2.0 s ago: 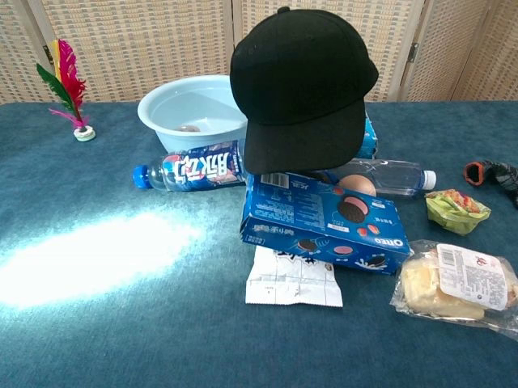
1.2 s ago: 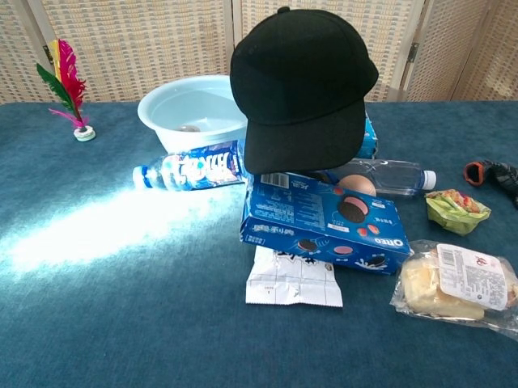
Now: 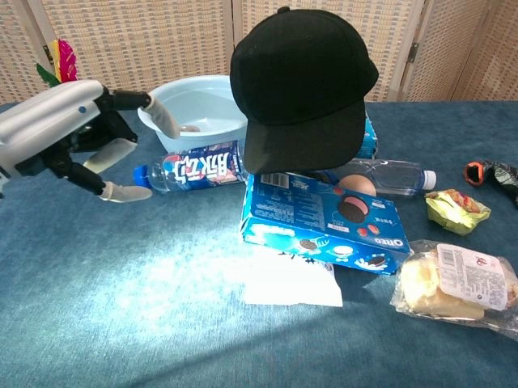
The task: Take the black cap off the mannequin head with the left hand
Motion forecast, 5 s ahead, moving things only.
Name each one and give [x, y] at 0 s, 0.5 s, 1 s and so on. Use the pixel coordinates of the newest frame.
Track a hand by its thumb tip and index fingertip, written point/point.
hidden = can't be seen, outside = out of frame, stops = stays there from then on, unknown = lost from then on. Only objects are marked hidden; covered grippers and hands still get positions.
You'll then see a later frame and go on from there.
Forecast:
black baseball cap: [302, 91] [302, 91] [302, 91] [302, 91] [302, 92] [304, 90] [301, 78] [299, 67] [299, 72] stops
left robot hand: [151, 193]/[176, 135] [196, 191]/[216, 140] [225, 190]/[237, 151] [244, 185]/[250, 151] [262, 183]/[259, 152] [268, 180]/[263, 148] [261, 162]/[257, 128] [241, 138]/[239, 106] [224, 124]/[224, 96] [228, 123]/[226, 99] [232, 114]/[225, 96]

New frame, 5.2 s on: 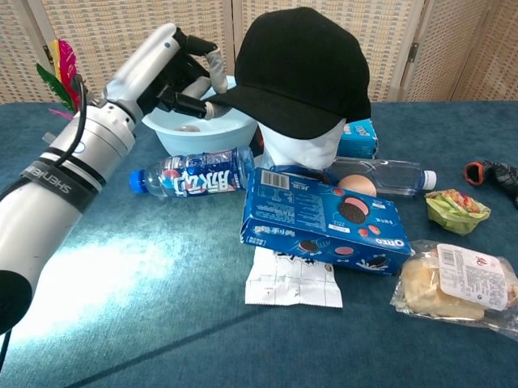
black baseball cap: [296, 73] [295, 72] [288, 61] [285, 39] [273, 19] [213, 14] [116, 22] [47, 62] [46, 120] [59, 136] [54, 151]
blue-labelled drink bottle: [195, 174] [195, 175] [191, 190] [189, 197] stops
left robot hand: [231, 107]/[222, 92] [228, 109]/[218, 97] [221, 91]/[206, 79] [229, 56]/[208, 40] [247, 27]/[225, 6] outside [77, 2]/[61, 0] outside outside [29, 158]/[12, 148] [30, 177]/[16, 167]

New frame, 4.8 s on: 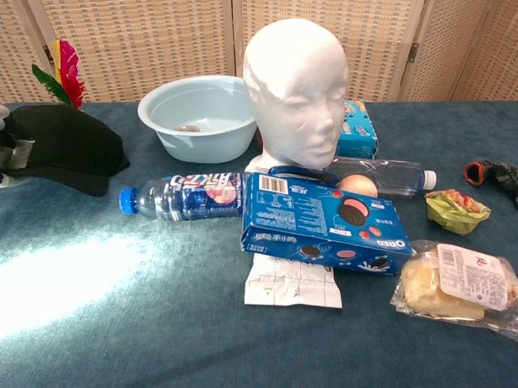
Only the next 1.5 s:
black baseball cap: [59, 149] [47, 154] [44, 173] [44, 176]

